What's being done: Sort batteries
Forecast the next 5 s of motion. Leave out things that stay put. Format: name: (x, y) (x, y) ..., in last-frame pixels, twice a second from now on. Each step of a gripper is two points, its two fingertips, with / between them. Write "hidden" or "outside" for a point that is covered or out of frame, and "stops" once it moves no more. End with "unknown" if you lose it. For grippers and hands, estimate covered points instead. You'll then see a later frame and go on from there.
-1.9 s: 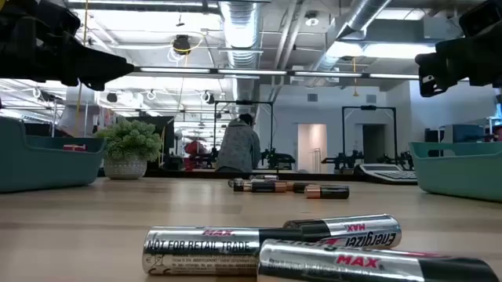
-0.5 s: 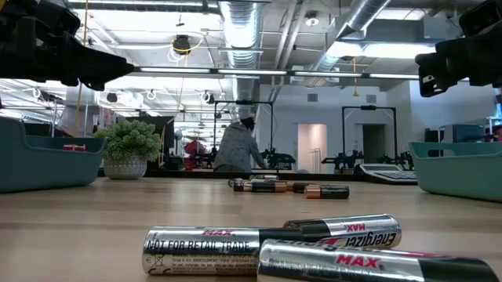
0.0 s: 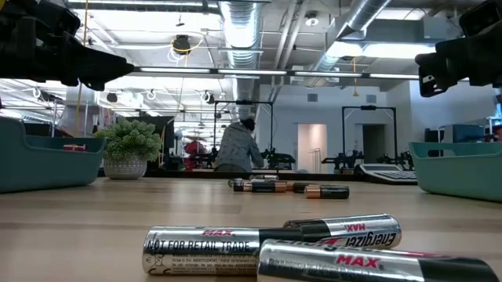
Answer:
robot's left gripper: (133, 75)/(126, 71) (133, 75)/(126, 71) (133, 75)/(126, 71) (133, 75)/(126, 71) (133, 75)/(126, 71) (132, 72)/(126, 64) (137, 45)/(133, 34) (172, 63)/(172, 54) (218, 104)/(227, 98) (235, 156)/(249, 153) (228, 164)/(241, 162)

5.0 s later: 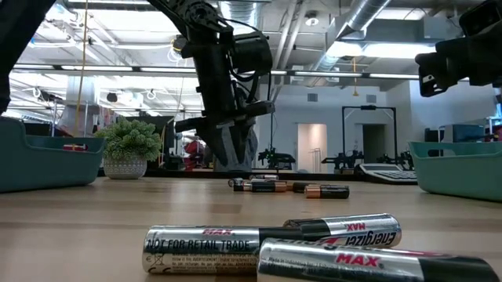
silver Energizer battery: (236, 183) (236, 183) (236, 183) (224, 152) (213, 122) (201, 92) (101, 113) (41, 132) (42, 141) hidden hidden
robot's left gripper: (228, 164)/(241, 162) (227, 170)/(241, 168) (229, 188)/(243, 186) (219, 199)/(230, 200) (217, 181)/(220, 182) (199, 90)/(202, 89) (93, 83)/(96, 81) (38, 141)/(40, 140) (33, 151)/(35, 150) stops

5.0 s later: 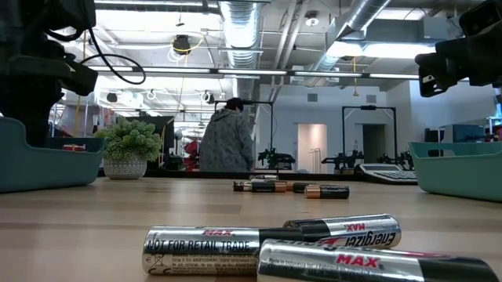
black and copper battery: (282, 186) (282, 186) (282, 186) (282, 186) (282, 186) (282, 186) (282, 186) (282, 186) (282, 186) (283, 177) (283, 160)
robot's left gripper: (34, 151)/(37, 149) (31, 151)/(38, 149) (63, 100)/(71, 92) (96, 62)/(99, 51) (128, 76)/(131, 70) (139, 53)/(140, 46) (128, 49)/(129, 41) (128, 59)/(128, 49) stops
robot's right gripper: (437, 53)/(418, 64) (437, 53)/(418, 64) (435, 54)/(417, 64) (433, 35)/(415, 47) (382, 14)/(376, 26) (304, 55)/(310, 63) (272, 129)/(279, 134) (282, 163)/(288, 164) (274, 165)/(284, 167) (276, 179)/(283, 179) (286, 206)/(292, 204)

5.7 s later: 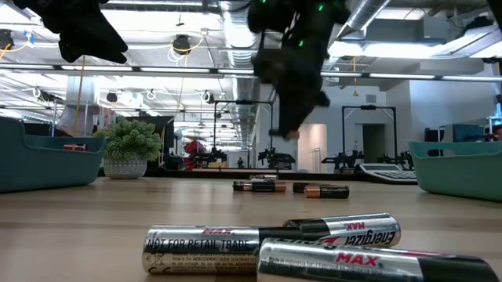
black and copper battery: (284, 134) (320, 51) (416, 105) hidden hidden hidden hidden hidden hidden hidden hidden
silver Energizer battery: (261, 183) (261, 183) (261, 183) (261, 183) (261, 183) (261, 183) (261, 183) (261, 183) (261, 183) (261, 183) (249, 144)
robot's left gripper: (128, 59)/(128, 49) (127, 60)/(127, 49) (131, 60)/(132, 50) (137, 58)/(140, 49) (137, 59)/(139, 49) (137, 59)/(139, 49) (153, 67)/(157, 58) (215, 79)/(218, 73) (271, 129)/(268, 131) (266, 178)/(259, 181) (260, 187)/(258, 187)
robot's right gripper: (283, 133)/(283, 133) (320, 53)/(321, 54) (434, 107)/(436, 107) (475, 165)/(477, 165) (485, 183)/(490, 184) (479, 182)/(493, 184) (429, 110)/(438, 117) (438, 51)/(442, 62) (444, 54)/(446, 65) stops

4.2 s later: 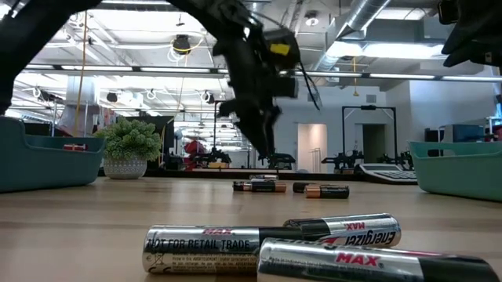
silver Energizer battery: (261, 183) (261, 183) (242, 119) (222, 55) (138, 60) (62, 117) hidden hidden hidden hidden hidden
robot's left gripper: (271, 155)/(266, 157) (265, 187)/(257, 190) (257, 177)/(255, 177) (254, 61)/(254, 60) (143, 48)/(144, 47) (51, 126)/(52, 126) (25, 167)/(26, 167) (26, 167)/(31, 167) (65, 124)/(72, 117) (126, 38)/(126, 21) (138, 43)/(138, 27)
robot's right gripper: (444, 54)/(446, 65) (444, 54)/(446, 65) (441, 55)/(444, 65) (440, 53)/(443, 64) (435, 48)/(438, 59) (416, 56)/(421, 66) (391, 53)/(397, 64) (389, 58)/(395, 68) (372, 60)/(377, 70) (295, 54)/(302, 64) (301, 135)/(309, 138)

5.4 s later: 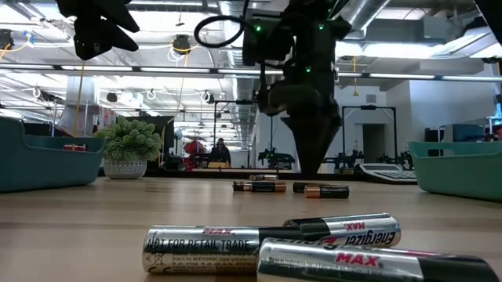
black and copper battery: (309, 188) (309, 188) (310, 167) (330, 74) (429, 59) (481, 144) hidden hidden hidden hidden hidden
robot's left gripper: (139, 47)/(139, 31) (134, 41)/(134, 23) (135, 39)/(134, 21) (143, 42)/(142, 27) (160, 51)/(161, 40) (172, 39)/(172, 26) (173, 39)/(172, 29) (182, 43)/(182, 34) (223, 39)/(226, 33) (276, 75)/(281, 71) (266, 145)/(270, 144)
robot's right gripper: (307, 174)/(314, 174) (306, 206)/(313, 202) (307, 193)/(307, 193) (311, 53)/(312, 53) (423, 56)/(424, 57) (467, 148)/(468, 148) (479, 179)/(481, 179) (471, 184)/(474, 184) (476, 183)/(486, 183) (461, 96)/(468, 103) (450, 72)/(457, 83)

